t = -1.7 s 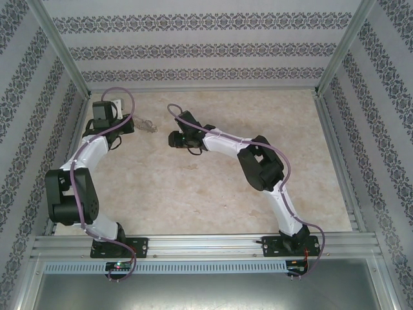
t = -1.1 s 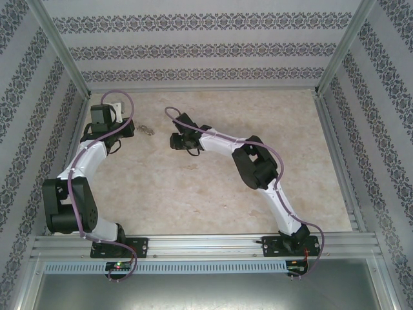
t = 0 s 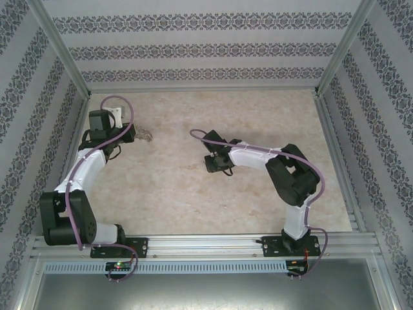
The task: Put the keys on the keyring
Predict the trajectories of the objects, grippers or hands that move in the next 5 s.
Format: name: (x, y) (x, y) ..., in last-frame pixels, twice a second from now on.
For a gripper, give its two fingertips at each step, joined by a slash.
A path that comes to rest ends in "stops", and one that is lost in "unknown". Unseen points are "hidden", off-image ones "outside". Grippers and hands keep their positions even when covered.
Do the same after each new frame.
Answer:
metal keyring plate with small rings: (141, 133) (142, 135) (144, 138) (145, 140) stops
robot's left gripper: (133, 128)/(134, 128) (136, 134)/(137, 134) (138, 134)/(138, 134) (138, 134)/(138, 134) (139, 136)/(140, 136) (142, 140)/(143, 140) (144, 143)/(144, 143) stops
robot's right gripper: (211, 167)/(217, 165) (214, 172)/(220, 169) (217, 178)/(222, 172) (218, 173)/(219, 172) (218, 168)/(218, 167) (220, 162)/(228, 162) (212, 165)/(219, 166) (210, 166)/(215, 167) (211, 168)/(216, 168) (212, 171)/(216, 171) (214, 170)/(217, 170)

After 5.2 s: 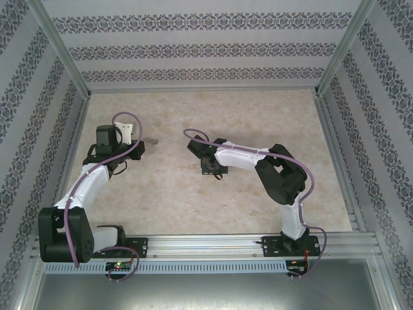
metal keyring plate with small rings: (146, 143) (146, 143) (146, 143) (149, 144) (164, 153) (181, 160) (199, 166) (210, 170) (209, 166) (210, 169) (210, 170)
robot's left gripper: (144, 145)/(144, 145) (144, 145)/(144, 145) (144, 145)/(144, 145) (145, 144)/(145, 144) (156, 142)/(156, 142) (187, 152)/(187, 152) (205, 163)/(205, 164) (209, 159)/(210, 160) stops
robot's right gripper: (215, 170)/(217, 170) (214, 169)/(216, 169) (214, 169)/(216, 169) (213, 169)/(213, 169) (214, 167)/(214, 167) (214, 169)/(214, 168) (213, 168)/(213, 168) (212, 164)/(212, 164) (214, 157)/(214, 157) stops

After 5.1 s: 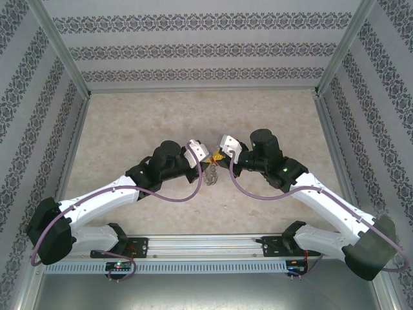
metal keyring plate with small rings: (210, 170) (213, 170) (212, 169) (211, 169) (209, 168) (209, 171) (210, 172) (213, 175) (217, 180) (219, 180) (221, 179)
key with red tag: (214, 161) (217, 162) (214, 163) (214, 162) (214, 161) (214, 160) (214, 161) (217, 165) (220, 170) (223, 171) (225, 171)
robot's left gripper: (211, 159)/(211, 159) (211, 159)/(211, 159) (211, 158)/(211, 158) (211, 159)/(211, 159) (211, 159)/(211, 159) (209, 159)/(209, 159) (211, 161)/(211, 161) (213, 163)/(213, 163) (216, 167)/(216, 167) (220, 168)/(220, 168) (221, 168)/(221, 168)
robot's right gripper: (214, 156)/(214, 156) (219, 160)/(219, 160) (213, 161)/(213, 161) (214, 158)/(214, 158) (214, 156)/(214, 156) (214, 155)/(214, 155) (215, 160)/(217, 156) (222, 163)/(224, 156) (225, 166)/(226, 159) (226, 169)/(227, 160) (231, 169)/(232, 162)

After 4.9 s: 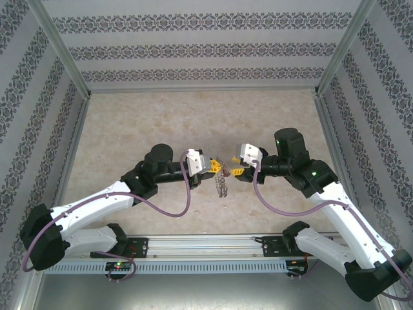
metal keyring plate with small rings: (221, 179) (220, 178) (220, 176) (218, 174) (227, 179) (223, 180) (215, 179) (215, 181) (218, 182) (225, 181) (231, 180)
robot's left gripper: (221, 167)/(221, 168) (221, 168)/(221, 169) (221, 168)/(222, 168) (223, 166)/(223, 166) (224, 166)/(224, 166) (224, 166)/(225, 167) (226, 169)/(226, 169) (227, 171)/(228, 171) (229, 169)/(229, 169) (230, 169)/(230, 170) (226, 160)/(227, 165)
robot's right gripper: (231, 171)/(233, 162) (228, 167)/(229, 159) (226, 169)/(227, 161) (225, 173)/(226, 165) (227, 172)/(228, 165) (231, 169)/(232, 166) (230, 169)/(230, 169) (227, 174)/(227, 173) (232, 176)/(233, 168) stops

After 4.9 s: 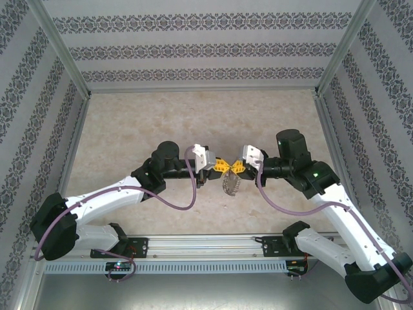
metal keyring plate with small rings: (231, 180) (228, 179) (226, 178) (223, 176) (222, 172) (217, 174) (211, 174) (211, 173) (210, 173) (208, 171) (204, 173)
key with red tag: (231, 170) (228, 170) (225, 171) (222, 172) (220, 170) (216, 170) (211, 170) (212, 170) (212, 169) (208, 168) (204, 169)
robot's left gripper: (229, 167)/(229, 168) (202, 138)/(207, 147) (207, 163)/(210, 173) (217, 169)/(218, 172) (217, 168)/(218, 172) (217, 169)/(217, 170) (205, 163)/(205, 163) (203, 164)/(207, 172) (206, 166)/(207, 168) (205, 165)/(205, 165) (198, 165)/(198, 165)
robot's right gripper: (232, 170)/(232, 170) (228, 164)/(229, 164) (228, 163)/(228, 163) (223, 167)/(223, 167) (219, 163)/(219, 163) (214, 163)/(214, 163) (211, 163)/(211, 163) (208, 161)/(208, 161) (207, 162)/(207, 163) (207, 162)/(207, 162) (203, 166)/(203, 166)

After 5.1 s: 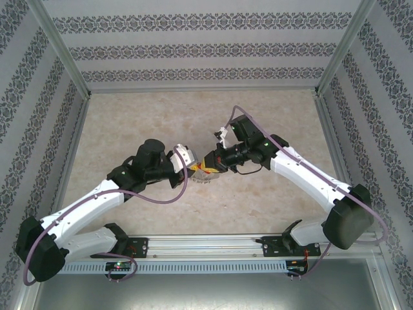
metal keyring plate with small rings: (203, 173) (202, 178) (199, 180) (204, 187) (205, 191) (205, 191) (206, 192) (207, 194) (209, 194) (212, 188) (201, 198)
key with red tag: (203, 169) (197, 175) (198, 176) (203, 183) (205, 185) (204, 184) hidden (206, 191) (202, 192) (199, 189) (196, 191)
robot's left gripper: (197, 167)/(197, 167) (191, 171)/(191, 173) (190, 175)/(190, 176) (195, 180)/(195, 181) (199, 183)/(199, 183) (200, 183)/(200, 184) (199, 184)/(199, 185) (198, 183)/(197, 183) (200, 184)/(200, 184) (202, 178)/(202, 183) (184, 169)/(187, 182)
robot's right gripper: (202, 168)/(202, 168) (195, 181)/(195, 181) (200, 172)/(202, 172) (217, 178)/(217, 168) (205, 183)/(203, 172) (204, 180)/(203, 176) (203, 182)/(203, 182) (204, 183)/(204, 183) (203, 183)/(203, 183) (199, 181)/(199, 180) (201, 180)/(201, 180)

